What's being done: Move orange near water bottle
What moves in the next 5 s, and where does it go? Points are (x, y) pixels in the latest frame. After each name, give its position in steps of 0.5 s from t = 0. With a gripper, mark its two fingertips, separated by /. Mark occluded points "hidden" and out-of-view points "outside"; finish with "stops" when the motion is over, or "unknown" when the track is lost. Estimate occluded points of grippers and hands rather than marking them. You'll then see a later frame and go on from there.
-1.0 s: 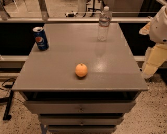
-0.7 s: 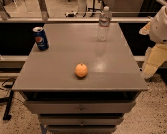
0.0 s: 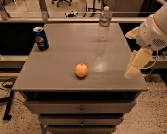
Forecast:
orange: (81, 70) (81, 70) (81, 70) (81, 70) (81, 70) (81, 71) (80, 73) (85, 68) (99, 52) (100, 49) (105, 40)
robot gripper with yellow fingers: (126, 36)/(128, 76) (108, 44)/(111, 82) (98, 51)/(100, 87) (92, 52)/(93, 87) (87, 52)/(86, 86) (82, 60)/(81, 81) (79, 65)/(78, 78) (84, 60)/(83, 72) (99, 44)/(97, 57) (100, 42)/(98, 54) (105, 33)/(102, 44)

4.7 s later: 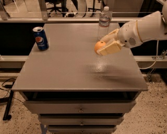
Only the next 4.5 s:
orange: (101, 48) (106, 36) (111, 28) (112, 29) (113, 32) (113, 35) (111, 36) stops
robot gripper with yellow fingers: (101, 41)/(99, 53) (107, 29)/(104, 40) (112, 21)/(108, 32) (114, 23)/(109, 33) (115, 26)/(110, 35) (114, 29)/(110, 37) (112, 31)/(108, 39) (113, 31)/(109, 39) (113, 32)/(109, 40) (123, 27)/(108, 46)

